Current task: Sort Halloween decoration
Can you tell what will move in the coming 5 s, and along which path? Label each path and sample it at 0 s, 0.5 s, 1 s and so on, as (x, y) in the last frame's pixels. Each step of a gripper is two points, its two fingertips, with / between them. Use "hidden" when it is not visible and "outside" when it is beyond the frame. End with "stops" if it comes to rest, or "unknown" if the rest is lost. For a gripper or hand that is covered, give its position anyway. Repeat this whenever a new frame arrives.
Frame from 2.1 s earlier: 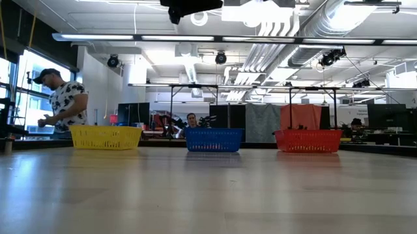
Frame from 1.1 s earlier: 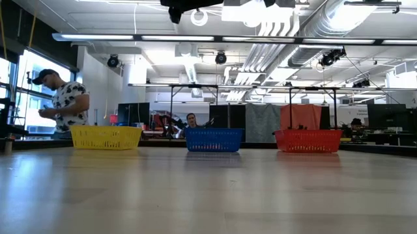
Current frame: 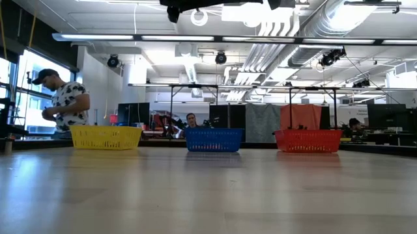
robot's left gripper: (222, 1)/(222, 1) (203, 14)/(203, 14) (128, 91)/(128, 91) (116, 128)/(116, 128) (113, 135)/(114, 135) (112, 133)/(115, 133) (149, 76)/(150, 70) outside outside outside outside
robot's right gripper: outside (236, 14)/(244, 25) (273, 52)/(283, 58) (273, 52)/(282, 58) (273, 52)/(282, 58) (277, 54)/(286, 61) (345, 57)/(354, 70) outside outside outside outside

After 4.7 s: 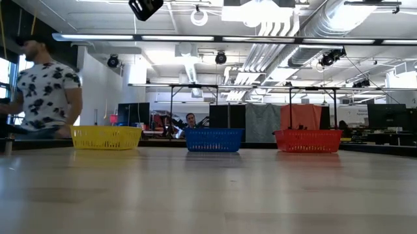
robot's left gripper: outside outside (198, 17)/(194, 8) (197, 16)/(192, 8) (201, 29)/(199, 22) (202, 33)/(200, 26) (154, 63)/(153, 57) outside outside outside outside
robot's right gripper: outside (416, 60)/(416, 60) (310, 52)/(310, 52) (309, 114)/(309, 114) (302, 128)/(302, 128) (297, 129)/(300, 129) (290, 112)/(297, 112) (269, 38)/(272, 45) (286, 13)/(288, 24) outside/(309, 1) outside

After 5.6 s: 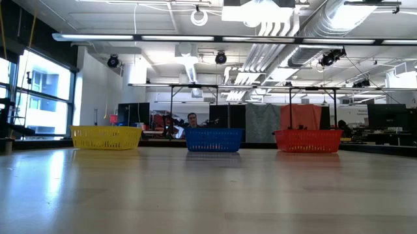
robot's left gripper: outside outside outside outside (143, 29)/(143, 29) outside (201, 3)/(201, 3) outside outside outside outside
robot's right gripper: outside outside outside/(317, 9) outside outside outside outside outside outside (216, 21)/(216, 22) (217, 92)/(217, 92)

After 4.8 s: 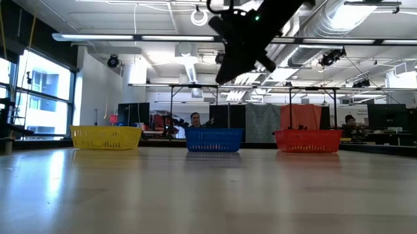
robot's left gripper: outside outside outside (174, 3)/outside outside outside outside outside outside outside outside
robot's right gripper: (218, 81)/(219, 81) (219, 112)/(219, 112) (214, 114)/(220, 117) (208, 111)/(216, 117) (186, 33)/(191, 58) outside outside outside outside outside/(212, 4) outside

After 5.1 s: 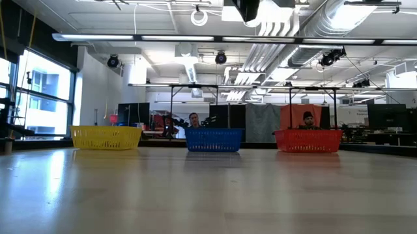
green toy spider: (116, 1) (139, 4) (157, 7) hidden hidden hidden hidden hidden hidden hidden hidden
robot's left gripper: outside (132, 1)/(132, 1) outside outside outside outside outside (119, 26)/(117, 21) (102, 27)/(100, 24) stops
robot's right gripper: outside outside outside/(174, 3) outside/(173, 1) outside outside (177, 6)/(177, 6) (266, 90)/(266, 90) (293, 115)/(293, 115) (313, 136)/(313, 136) (309, 136)/(314, 136)

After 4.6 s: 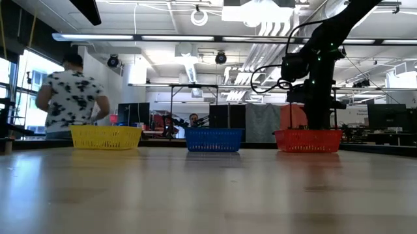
robot's left gripper: (100, 24)/(98, 22) (100, 24)/(98, 22) (90, 15)/(90, 15) (68, 23)/(69, 20) (66, 24)/(67, 21) (66, 24)/(67, 21) (65, 25)/(67, 21) (65, 25)/(67, 21) (65, 25)/(67, 21) (65, 25)/(67, 21) (58, 29)/(60, 25)
robot's right gripper: (313, 136)/(313, 136) (309, 136)/(315, 136) (298, 90)/(304, 96) (314, 24)/(315, 35) outside/(350, 4) (376, 0)/(357, 18) (377, 22)/(354, 38) (357, 62)/(342, 73) (352, 63)/(338, 74) (345, 52)/(333, 63) (341, 51)/(330, 63)

